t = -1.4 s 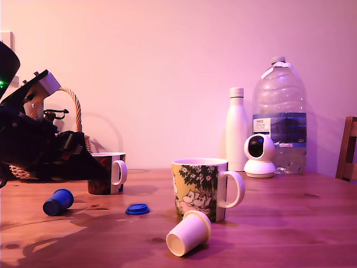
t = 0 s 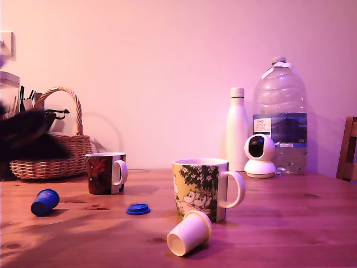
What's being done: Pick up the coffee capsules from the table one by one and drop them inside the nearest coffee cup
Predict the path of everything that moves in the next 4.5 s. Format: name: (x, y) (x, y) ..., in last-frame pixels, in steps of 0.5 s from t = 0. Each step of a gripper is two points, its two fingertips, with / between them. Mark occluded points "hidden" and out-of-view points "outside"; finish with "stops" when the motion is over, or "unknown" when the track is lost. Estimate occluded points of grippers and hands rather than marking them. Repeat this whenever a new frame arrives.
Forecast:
blue coffee capsule: (45, 203) (48, 203) (51, 203) (49, 203) (48, 203) (50, 202) (54, 199) (54, 175) (53, 138) (52, 108)
gripper: (43, 155)/(71, 152) outside/(32, 179) outside/(34, 173) (19, 188)/(51, 185) (34, 200)/(64, 196) (38, 207)/(63, 203) (46, 206)/(57, 204) (52, 173)/(62, 172) (48, 132)/(59, 130) unknown

